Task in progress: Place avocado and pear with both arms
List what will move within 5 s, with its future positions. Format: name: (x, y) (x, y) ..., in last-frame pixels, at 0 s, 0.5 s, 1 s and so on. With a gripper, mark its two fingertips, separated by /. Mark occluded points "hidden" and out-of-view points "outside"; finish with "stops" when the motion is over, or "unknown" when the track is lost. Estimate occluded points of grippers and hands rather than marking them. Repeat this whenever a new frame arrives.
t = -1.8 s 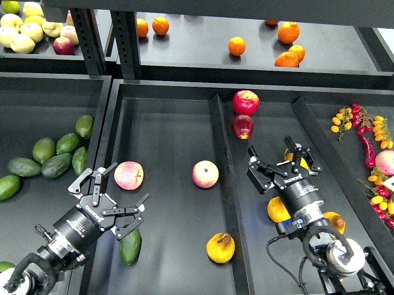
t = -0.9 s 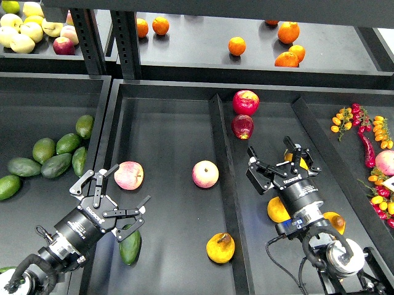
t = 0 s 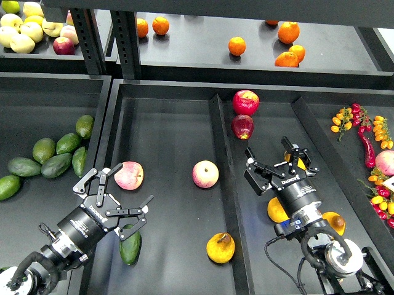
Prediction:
robot's left gripper: (126, 168)/(154, 197) (138, 142)/(166, 174) (169, 155)/(165, 193) (166, 191)/(140, 214) (145, 228)/(111, 236) (148, 223)/(116, 229) (142, 221)/(109, 228) (149, 226)/(117, 232) (148, 228)/(117, 235) (151, 232)/(119, 239) (149, 239)/(121, 246)
robot's right gripper: (279, 147)/(247, 155) (279, 146)/(247, 155) (279, 127)/(246, 136) (292, 103)/(259, 110) (292, 104)/(259, 111) (292, 104)/(259, 111) (292, 104)/(258, 111) (291, 105)/(258, 112) stops

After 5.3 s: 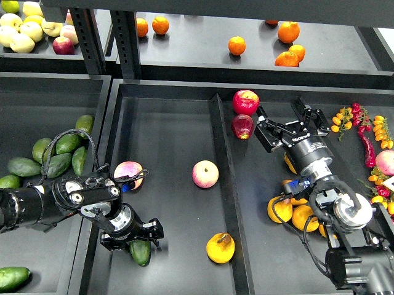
green avocado: (139, 247) (152, 241) (141, 213) (100, 170) (58, 156) (33, 180) (41, 191) (47, 199) (53, 204) stops
robot's left gripper: (150, 243)/(132, 247) (153, 242)/(151, 243) (148, 212)/(146, 213) (101, 169)/(99, 171) (29, 143)/(27, 146) (38, 188)/(34, 191) (50, 194)/(42, 203) (52, 191)/(37, 206) (54, 176)/(30, 202) (61, 101)/(61, 135) (100, 87)/(115, 122)
robot's right gripper: (292, 109)/(258, 116) (292, 112)/(259, 119) (291, 113)/(258, 119) (296, 106)/(262, 113) (305, 104)/(271, 109) (304, 104)/(270, 110) (304, 105)/(270, 110) (303, 105)/(269, 110) (303, 106)/(269, 112) (303, 107)/(269, 112) (299, 123)/(266, 128)

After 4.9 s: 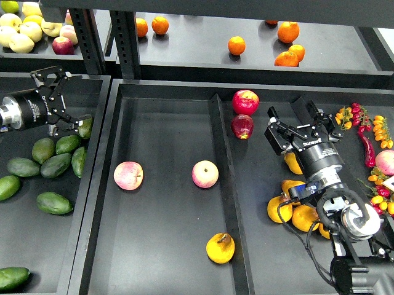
robot's left gripper: (96, 83)/(109, 119) (106, 99)/(135, 130) (100, 131)/(130, 159) (117, 149)/(144, 178) (115, 148)/(143, 177) (117, 150)/(144, 179) (117, 151)/(144, 180) (117, 152)/(144, 182) (118, 154)/(145, 183) (121, 157)/(148, 186) (121, 157)/(148, 187)
robot's right gripper: (300, 120)/(267, 125) (291, 118)/(258, 129) (262, 133)/(234, 159) (258, 160)/(247, 197) (256, 202)/(257, 237) (250, 222)/(255, 256) (239, 222)/(242, 253) (232, 227)/(234, 256) (226, 232)/(228, 253) (226, 234)/(227, 250) (223, 241)/(224, 248)

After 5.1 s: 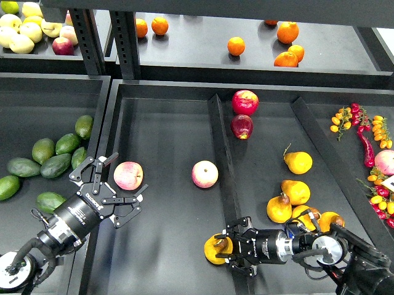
yellow pear: (219, 249) (209, 228) (230, 194) (277, 231) (281, 238) (283, 235) (283, 235) (283, 235) (283, 235) (283, 235) hidden
robot's left gripper: (121, 158)/(147, 187) (120, 160)/(147, 190) (120, 162)/(146, 191) (120, 162)/(147, 191) (120, 162)/(147, 192) (120, 162)/(147, 192) (120, 164)/(146, 194) (119, 168)/(145, 197) (115, 168)/(143, 195) (110, 164)/(139, 189) (99, 152)/(132, 176)
robot's right gripper: (222, 242)/(223, 248) (213, 219)/(212, 225) (243, 188)/(242, 194) (283, 222)/(282, 229) (287, 229)/(286, 240) (291, 221)/(287, 246) (302, 177)/(295, 210) (265, 125)/(243, 153) (254, 140)/(228, 161) (251, 163)/(226, 183) (244, 164)/(215, 183)

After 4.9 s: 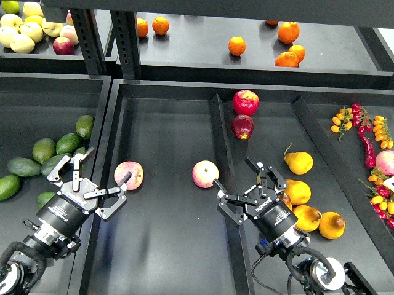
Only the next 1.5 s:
robot's left gripper: (101, 156)/(133, 180) (98, 138)/(132, 162) (108, 146)/(141, 169) unknown
robot's right gripper: (243, 169)/(216, 188) (252, 142)/(221, 159) (240, 159)/(211, 179) unknown

